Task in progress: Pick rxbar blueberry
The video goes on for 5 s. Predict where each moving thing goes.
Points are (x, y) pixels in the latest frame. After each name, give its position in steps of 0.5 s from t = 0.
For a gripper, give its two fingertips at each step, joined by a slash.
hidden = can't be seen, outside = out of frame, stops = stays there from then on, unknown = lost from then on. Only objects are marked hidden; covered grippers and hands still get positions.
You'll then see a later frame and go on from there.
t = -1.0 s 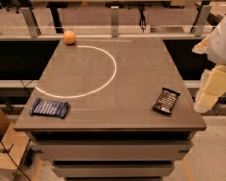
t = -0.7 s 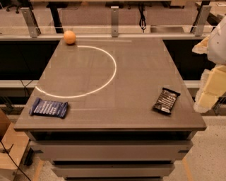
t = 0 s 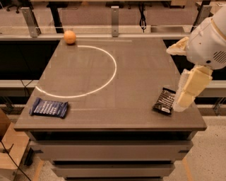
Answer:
robot gripper: (167, 51)/(177, 108) (146, 56)/(157, 111) (135, 59)/(145, 113) (117, 65)/(125, 116) (94, 72)/(103, 120) (76, 77)/(85, 123) (67, 80)/(75, 125) (58, 82)/(64, 127) (48, 86)/(54, 129) (43, 92)/(48, 128) (41, 100)/(43, 122)

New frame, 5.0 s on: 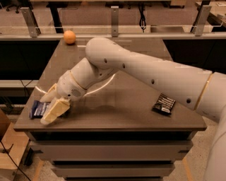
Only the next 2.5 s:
blue rxbar blueberry bar: (50, 109) (53, 110) (55, 109) (56, 101) (60, 85) (61, 72)
robot gripper: (41, 100)/(43, 122) (42, 103)/(45, 117) (44, 101)/(46, 115) (46, 94)/(48, 107) (47, 77)/(51, 91) (49, 65)/(53, 79)

